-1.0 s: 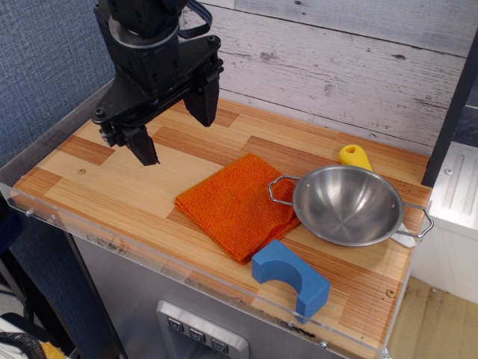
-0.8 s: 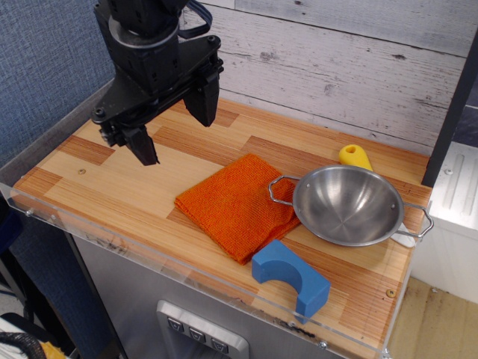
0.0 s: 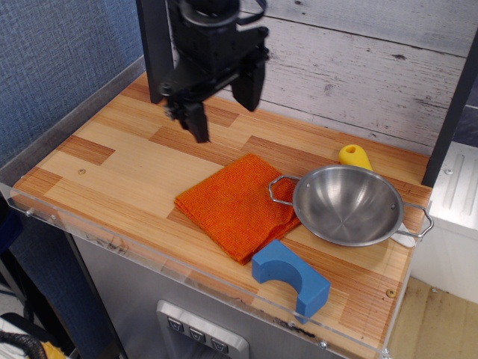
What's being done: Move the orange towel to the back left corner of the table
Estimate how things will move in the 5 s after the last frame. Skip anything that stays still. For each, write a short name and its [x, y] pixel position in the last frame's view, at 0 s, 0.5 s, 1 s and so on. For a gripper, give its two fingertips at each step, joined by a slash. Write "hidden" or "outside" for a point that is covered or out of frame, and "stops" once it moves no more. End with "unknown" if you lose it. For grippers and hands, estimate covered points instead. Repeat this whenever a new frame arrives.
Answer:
orange towel: [241, 207] [241, 207] [241, 207] [242, 204] [235, 188] [218, 165] [196, 144] [177, 129] [162, 121] [167, 118] [171, 115]
black robot gripper: [203, 142]/[251, 110] [214, 177]/[259, 148] [217, 215]/[261, 190] [219, 214]/[262, 189] [211, 201]/[251, 177] [196, 176]/[232, 152] [175, 155]/[205, 131] [157, 139]/[185, 116] [140, 127]/[168, 104] [139, 99]/[169, 73] [138, 71]/[170, 42]

